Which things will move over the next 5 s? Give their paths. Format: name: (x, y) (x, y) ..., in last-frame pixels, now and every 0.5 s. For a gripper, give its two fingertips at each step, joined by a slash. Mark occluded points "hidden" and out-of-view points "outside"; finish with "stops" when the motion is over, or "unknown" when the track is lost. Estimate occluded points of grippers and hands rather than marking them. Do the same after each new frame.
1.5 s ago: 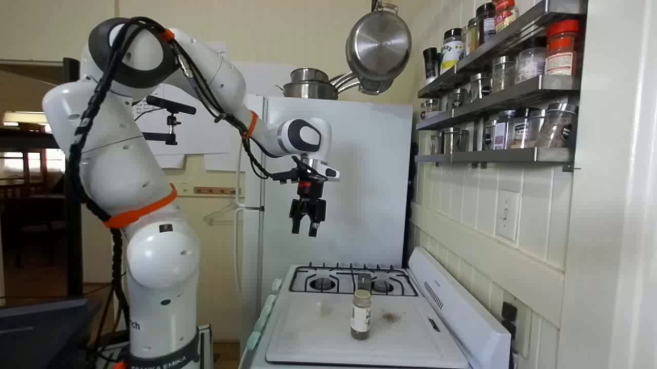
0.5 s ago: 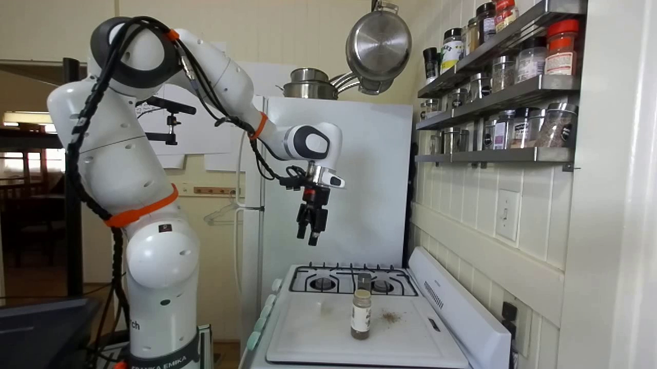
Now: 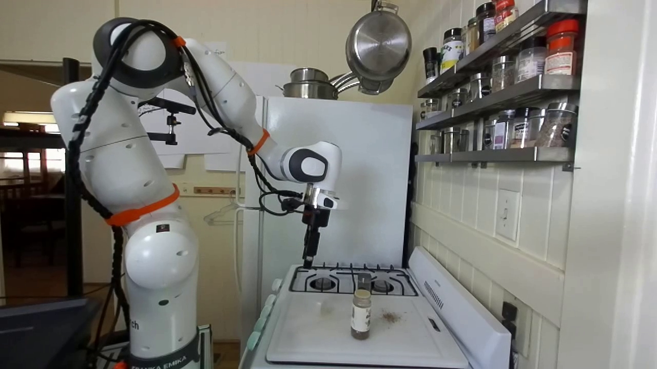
gripper: (307, 269)/(306, 260) (306, 282)/(309, 271) (315, 291)/(319, 277) (323, 303)/(326, 288) (325, 310)/(327, 293) stops

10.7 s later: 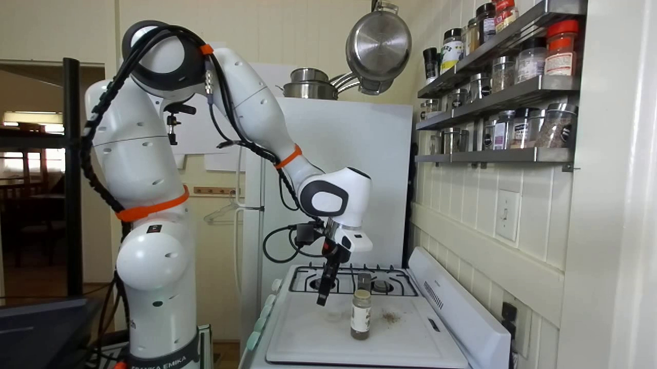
gripper: (321, 304)/(325, 292) (322, 307)/(327, 295) (324, 311)/(328, 300) (328, 313)/(332, 303) (327, 317)/(331, 307) (325, 320)/(329, 311) (324, 323)/(327, 315) (328, 320)/(330, 314) (332, 320)/(333, 314) stops

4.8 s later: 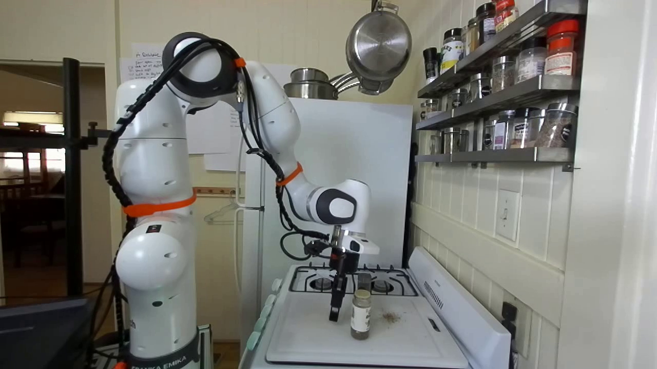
translucent plastic lid: (331, 314) (332, 316) (331, 313) (330, 310) (316, 297) (301, 288) (295, 284) (297, 274) (310, 274) (329, 273) (349, 267)
gripper: (334, 321)/(334, 319) (333, 322)/(334, 315) (335, 320)/(335, 319) (334, 313)/(334, 313) (318, 297)/(318, 296) (302, 287)/(301, 287) (300, 286)/(300, 287) (302, 268)/(301, 268) (315, 271)/(314, 272) (335, 263)/(334, 264) (356, 255)/(356, 256)

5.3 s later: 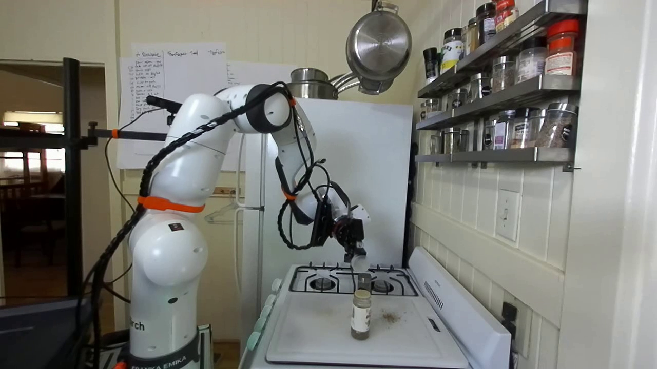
translucent plastic lid: (359, 263) (360, 270) (361, 275) (363, 280) stops
gripper: (364, 254)/(363, 255) (365, 259)/(365, 260) (363, 267)/(363, 268) (367, 276)/(367, 277) stops

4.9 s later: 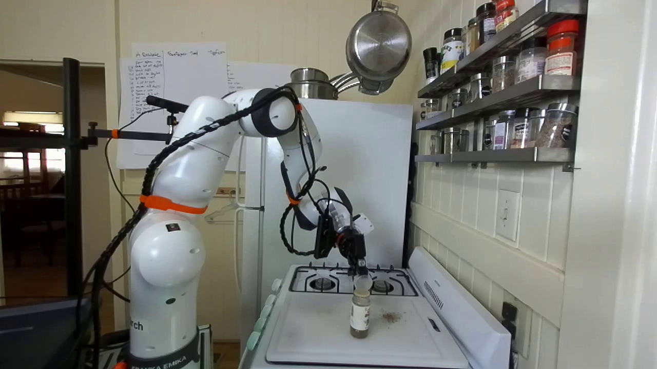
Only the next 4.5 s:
gripper: (366, 274)/(365, 275) (366, 272)/(366, 273) (366, 271)/(366, 273) (366, 272)/(366, 273) (366, 271)/(365, 274) (367, 263)/(362, 283) (368, 259)/(364, 282) (363, 248)/(358, 272) (356, 239)/(355, 256) (362, 242)/(363, 252)

